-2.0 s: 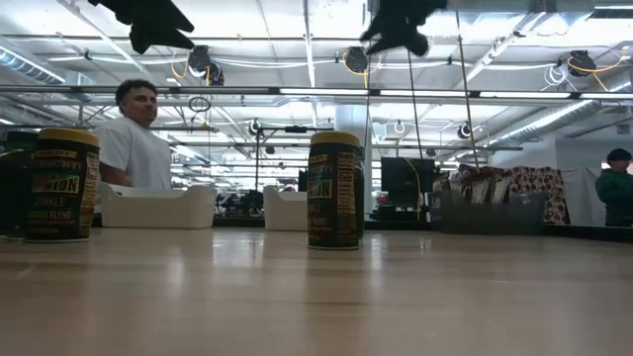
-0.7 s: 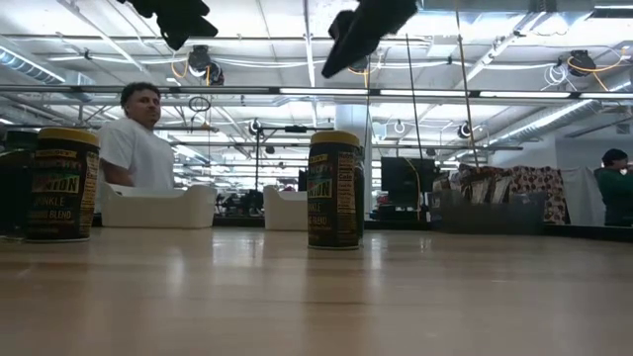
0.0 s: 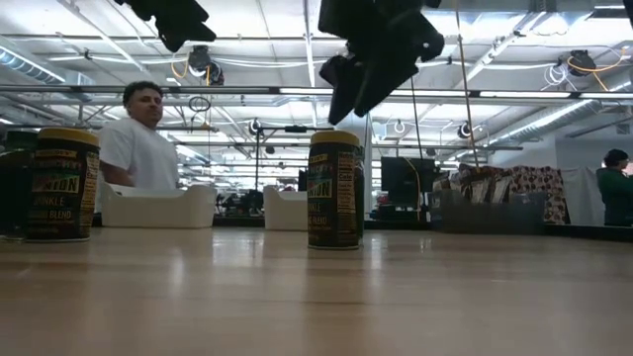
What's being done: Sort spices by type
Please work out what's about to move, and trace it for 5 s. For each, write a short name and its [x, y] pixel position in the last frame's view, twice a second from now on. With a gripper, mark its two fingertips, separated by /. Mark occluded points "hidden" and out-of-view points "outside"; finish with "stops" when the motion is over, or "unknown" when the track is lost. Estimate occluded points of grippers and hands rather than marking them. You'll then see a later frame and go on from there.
dark-lidded glass spice jar: [344, 193] [344, 193] [344, 193] [344, 193] [304, 127] [318, 129] hidden hidden hidden hidden hidden
robot's right gripper: [359, 116]/[336, 124] [361, 140]/[335, 145] [359, 156]/[334, 160] [355, 156]/[337, 159] [319, 95]/[310, 100] [325, 104]/[327, 107] [331, 155]/[340, 158] [337, 170]/[347, 172] [338, 170]/[349, 172] [338, 176]/[349, 179] [336, 176]/[351, 179]

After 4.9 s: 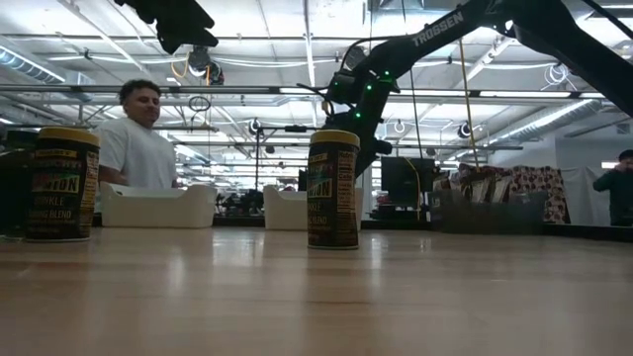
robot's left gripper: [218, 45]/[213, 28] [218, 45]/[213, 28] [217, 45]/[212, 29] [216, 39]/[206, 22] [213, 34]/[200, 16] [226, 12]/outside [237, 24]/outside stops
robot's right gripper: [336, 176]/[351, 179] [330, 155]/[345, 159] [329, 98]/[338, 107] [354, 41]/[358, 69] outside outside outside outside outside outside outside

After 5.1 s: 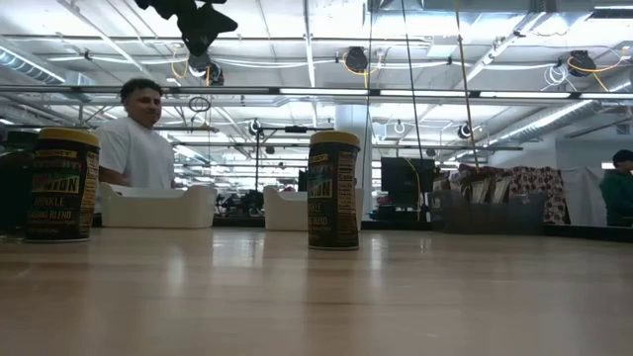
square glass jar of brown spice: hidden hidden hidden hidden hidden [366, 23] [338, 61] [329, 127] [318, 153] [312, 177] hidden
robot's left gripper: [236, 28]/[225, 2] [234, 31]/[223, 5] [234, 31]/[223, 5] [234, 31]/[223, 6] [235, 31]/[222, 8] [232, 23]/[218, 2] [229, 25]/[225, 6] [232, 32]/[235, 14] [231, 39]/[235, 22] stops
robot's right gripper: outside outside outside outside outside outside/[403, 10] [348, 39]/[358, 56] [338, 107]/[346, 115] [313, 133]/[322, 139] [313, 162]/[324, 166] [318, 172]/[329, 175]

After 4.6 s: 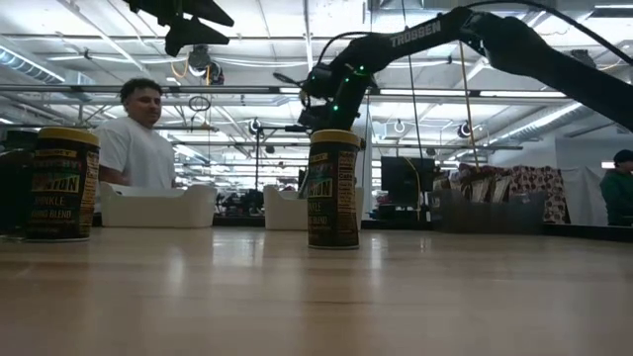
robot's right gripper: [313, 168]/[324, 172] [319, 174]/[330, 177] [323, 176]/[334, 178] [323, 176]/[335, 179] [321, 176]/[333, 178] [321, 176]/[333, 178] [322, 176]/[333, 178] [320, 175]/[335, 178] [319, 175]/[335, 176] [302, 168]/[316, 167] [310, 169]/[314, 168]

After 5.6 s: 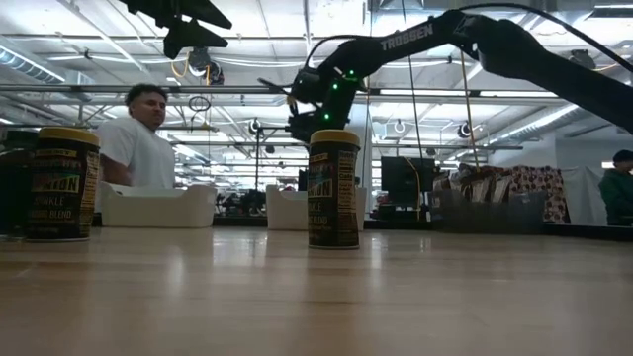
robot's left gripper: [228, 45]/[232, 28] [228, 45]/[232, 27] [228, 45]/[232, 27] [224, 39]/[225, 18] [183, 37]/[177, 11] [78, 66]/[58, 37] [75, 106]/[48, 91] [71, 118]/[34, 102] [47, 151]/outside [45, 165]/outside [47, 162]/[1, 152]
robot's right gripper: [312, 179]/[313, 179] [322, 185]/[322, 185] [322, 185]/[322, 185] [314, 155]/[314, 155] [282, 88]/[282, 88] [264, 26]/[264, 26] outside outside outside [338, 17]/[338, 17] [338, 15]/[338, 15]

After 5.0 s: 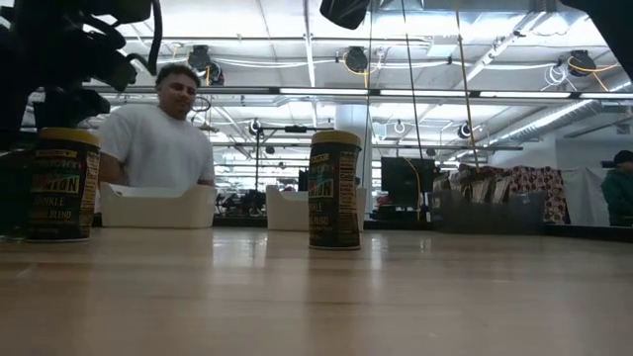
glass jar of green herbs: [14, 186] [14, 186] [90, 160] [165, 133] [241, 107] [286, 148] [290, 166] [294, 183] [293, 191] stops
robot's left gripper: [47, 162]/[1, 152] [41, 161]/[6, 153] [51, 135]/[21, 127] [134, 85]/[122, 78] [237, 93]/[234, 89] [281, 133]/[281, 131] [287, 165]/[288, 164] [293, 176]/[294, 177] stops
robot's right gripper: [338, 15]/[338, 15] [337, 20]/[337, 20] [343, 26]/[343, 26] [350, 21]/[350, 21] [371, 2]/[371, 2] [411, 19]/[411, 19] [417, 26]/[417, 26] stops

